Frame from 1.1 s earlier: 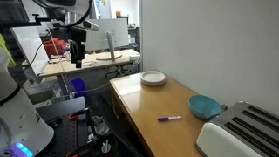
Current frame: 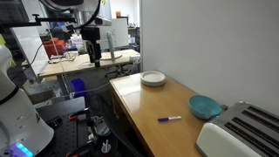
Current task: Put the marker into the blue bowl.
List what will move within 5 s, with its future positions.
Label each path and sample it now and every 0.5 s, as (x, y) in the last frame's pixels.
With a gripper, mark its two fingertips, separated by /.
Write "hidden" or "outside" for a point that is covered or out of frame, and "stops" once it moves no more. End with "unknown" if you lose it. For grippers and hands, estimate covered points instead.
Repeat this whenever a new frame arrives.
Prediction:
white marker with purple cap: (169, 119) (169, 119) (169, 119) (169, 119) (169, 119) (169, 119) (170, 118) (172, 110) (176, 99) (183, 93) (191, 91)
gripper: (99, 67)/(93, 63) (131, 81)/(125, 74) (150, 100)/(144, 91) (163, 111)/(156, 101) (170, 117)/(163, 107) (170, 121)/(165, 113) (169, 119)/(168, 117) (172, 113)/(171, 111) (174, 98)/(173, 96) (183, 95)/(182, 93) (193, 92)/(191, 91)

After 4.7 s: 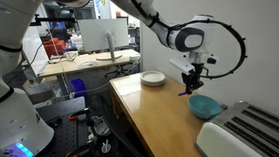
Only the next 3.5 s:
white marker with purple cap: (189, 92) (192, 90) (195, 92) (198, 93) (200, 97) (204, 108) stops
gripper: (189, 94)/(187, 92) (194, 91)/(192, 90) (193, 92)/(192, 90) (199, 94)/(197, 92) (200, 98)/(198, 96) (208, 96)/(199, 90) (210, 89)/(198, 82) (205, 87)/(192, 80)

